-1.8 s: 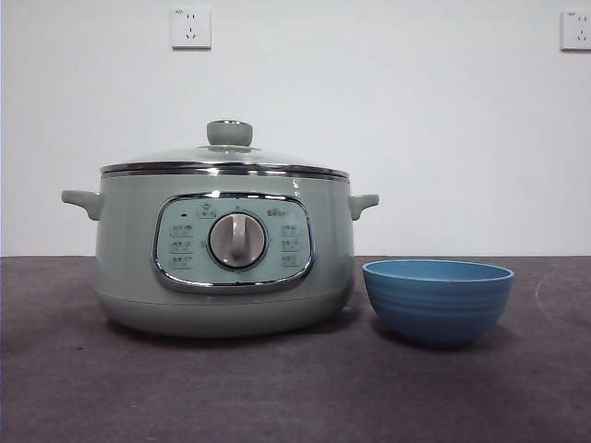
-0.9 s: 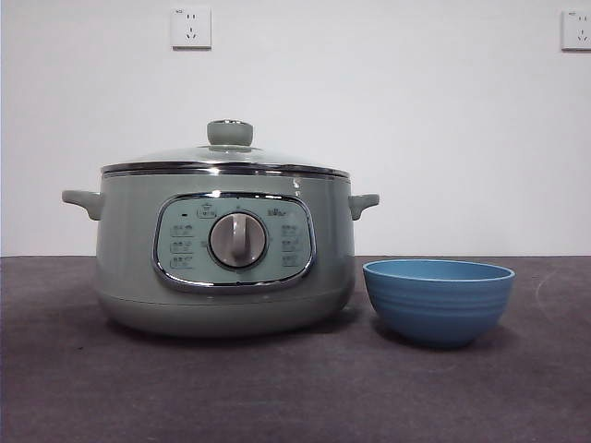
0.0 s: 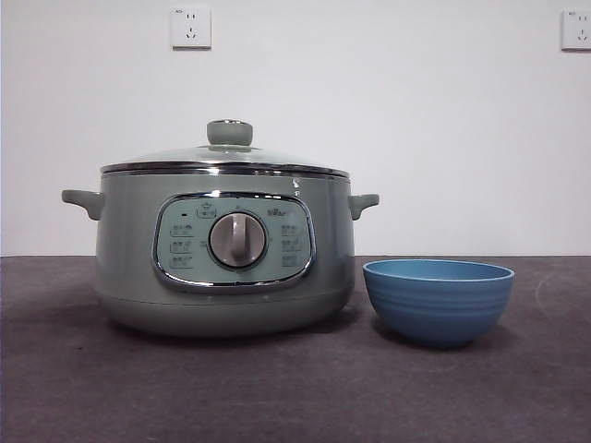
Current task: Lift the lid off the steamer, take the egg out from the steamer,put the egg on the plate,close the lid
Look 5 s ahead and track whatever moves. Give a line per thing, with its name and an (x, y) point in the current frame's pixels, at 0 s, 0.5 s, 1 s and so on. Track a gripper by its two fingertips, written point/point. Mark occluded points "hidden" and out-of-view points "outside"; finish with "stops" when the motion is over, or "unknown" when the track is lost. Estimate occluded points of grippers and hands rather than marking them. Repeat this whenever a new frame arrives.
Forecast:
glass lid with green knob: (225, 155) (225, 155) (225, 155) (225, 155) (225, 155) (225, 155) (225, 155) (223, 145) (199, 102) (134, 0) hidden
left gripper: outside (154, 14)/(211, 0) (186, 79)/(242, 67) (204, 135)/(261, 127) (204, 142)/(262, 134) (206, 145)/(260, 137) (210, 147)/(255, 141) (210, 132)/(250, 127) (209, 118)/(248, 114) outside outside

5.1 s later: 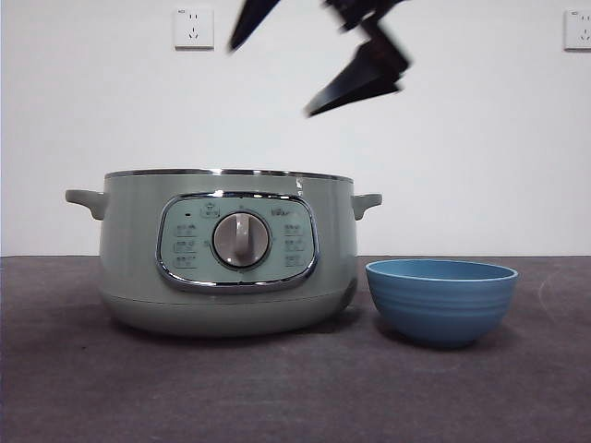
glass lid with green knob: hidden hidden hidden hidden hidden hidden hidden hidden (97, 0) (143, 39) (201, 102)
brown egg: hidden hidden hidden hidden hidden (456, 164) (432, 243) hidden hidden hidden hidden
right gripper: (230, 50)/(307, 115) (186, 207)/(279, 231) (187, 244)/(262, 262) (193, 251)/(244, 260) outside (421, 177)/(479, 172) (397, 258)/(453, 251) (394, 310)/(448, 307) (385, 235)/(442, 241) outside outside

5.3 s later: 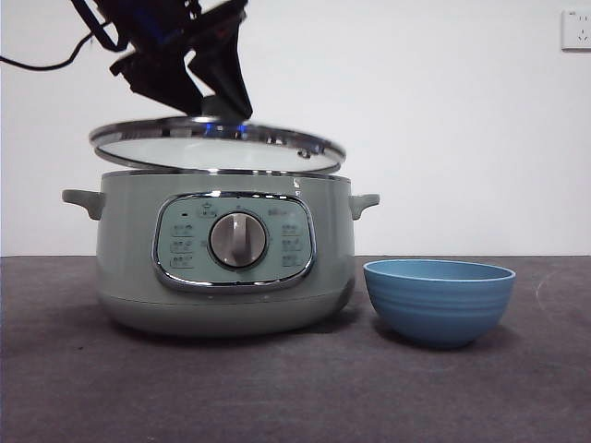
glass lid with green knob: (218, 139) (223, 152) stops
left gripper: (209, 120)/(249, 117) (213, 138)/(254, 135) (216, 146)/(256, 141) (212, 145)/(255, 141) (202, 135)/(264, 123) (187, 74)/(251, 54) outside outside outside outside outside

